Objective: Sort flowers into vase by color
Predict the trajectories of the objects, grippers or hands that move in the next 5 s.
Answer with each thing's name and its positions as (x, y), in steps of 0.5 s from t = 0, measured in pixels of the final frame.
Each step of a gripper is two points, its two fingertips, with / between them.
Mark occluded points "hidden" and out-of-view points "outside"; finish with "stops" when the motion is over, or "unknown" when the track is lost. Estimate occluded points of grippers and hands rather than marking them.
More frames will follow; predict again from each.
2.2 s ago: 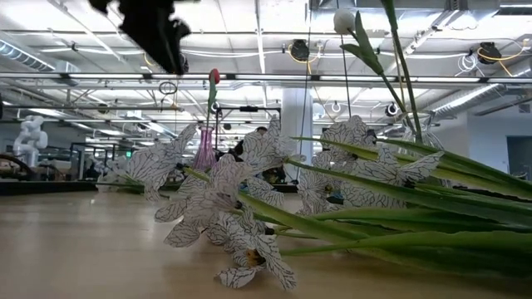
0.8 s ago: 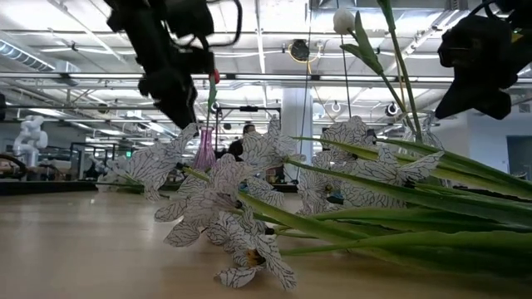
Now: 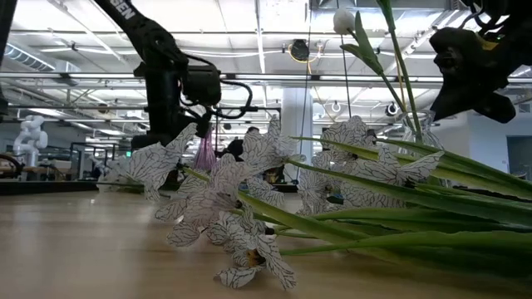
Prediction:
blue flower bunch: (243, 179) (241, 178) (233, 145) (243, 27) (230, 37) (219, 50) (214, 68) (223, 83) stops
robot's left gripper: (172, 180)/(167, 183) (169, 188)/(166, 189) (184, 153)/(183, 153) (229, 43)/(229, 43) (225, 46)/(225, 46) (214, 70)/(215, 69) (210, 85)/(211, 85) (215, 103)/(216, 102) stops

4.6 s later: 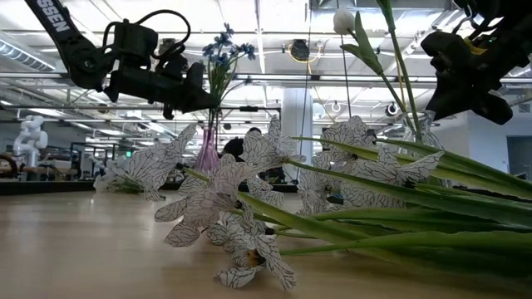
blue flower bunch: (224, 83) (224, 83) (228, 82) (229, 85) (229, 89) stops
robot's left gripper: (216, 103)/(218, 101) (216, 102)/(218, 101) (218, 105)/(219, 104) (218, 105)/(222, 102) (213, 90)/(218, 86) (190, 93)/(195, 90) (167, 121)/(173, 117) (163, 128)/(166, 126) (168, 134)/(171, 132) (174, 131)/(181, 126) (166, 135)/(179, 126)

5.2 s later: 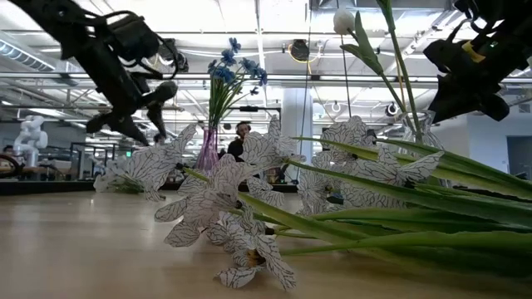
robot's left gripper: (150, 142)/(166, 135) (124, 178)/(144, 175) (126, 193)/(130, 193) (122, 170)/(124, 170) (193, 54)/(194, 53) outside outside outside outside outside outside
robot's right gripper: (424, 124)/(424, 124) (423, 123)/(423, 123) (424, 124)/(424, 124) (428, 127)/(428, 127) (434, 122)/(434, 122) (409, 25)/(409, 25) outside outside outside outside outside

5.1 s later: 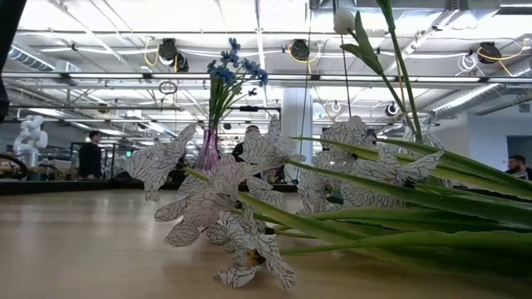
plain white flower bunch: hidden hidden (413, 12) (414, 17) (403, 25) (406, 40) (405, 52) (404, 57) (406, 58) (408, 61) (418, 65)
clear glass vase: (420, 153) (420, 153) (420, 153) (420, 153) (420, 153) (421, 152) (424, 151) (424, 151) (424, 151) (425, 151) (433, 153)
robot's left gripper: outside outside outside (211, 6)/outside (211, 9)/outside (211, 8)/outside (210, 9)/outside (208, 16)/(209, 3) (204, 27)/(205, 15) (199, 37)/(201, 26) (194, 47)/(196, 36)
robot's right gripper: outside outside outside outside (394, 19)/(394, 19) (396, 49)/(396, 51) (402, 45)/(403, 56) (419, 15)/(415, 36) (442, 5)/(438, 14) (461, 55)/(461, 55) (503, 81)/(503, 81)

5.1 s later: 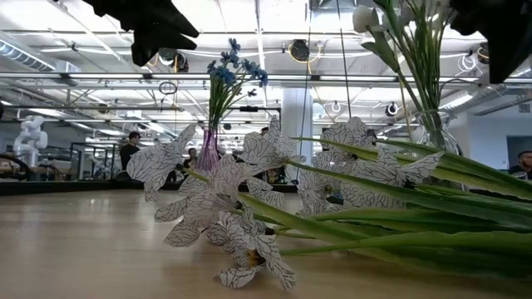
plain white flower bunch: (421, 66) (411, 66) (413, 65) (413, 66) (410, 68) stops
robot's left gripper: (194, 47)/(196, 36) (190, 54)/(192, 43) (189, 55)/(191, 45) (190, 55)/(191, 45) (189, 54)/(190, 44) (187, 52)/(188, 41) (185, 49)/(185, 37) (185, 50)/(186, 38) (188, 56)/(191, 45) stops
robot's right gripper: (498, 83)/(498, 83) (452, 53)/(452, 53) outside outside outside (513, 13)/(517, 20) (447, 46)/(447, 47) (398, 59)/(398, 59) (369, 108)/(369, 108) (377, 145)/(379, 146) (391, 182)/(400, 183)

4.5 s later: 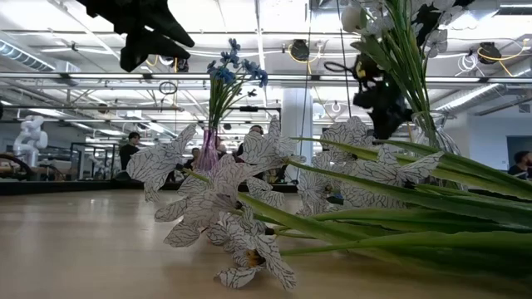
red flower with dark stem: hidden hidden hidden hidden (344, 46) (311, 32) (278, 19) (270, 15) (270, 15) (273, 17) (274, 18)
robot's left gripper: (188, 56)/(192, 46) (188, 58)/(192, 48) (189, 60)/(193, 50) (195, 79)/(200, 70) (224, 24)/(228, 14) outside outside outside outside outside outside
robot's right gripper: (377, 145)/(379, 146) (391, 182)/(400, 183) (392, 197)/(395, 197) (376, 166)/(376, 166) (337, 47)/(337, 47) outside outside outside outside outside outside

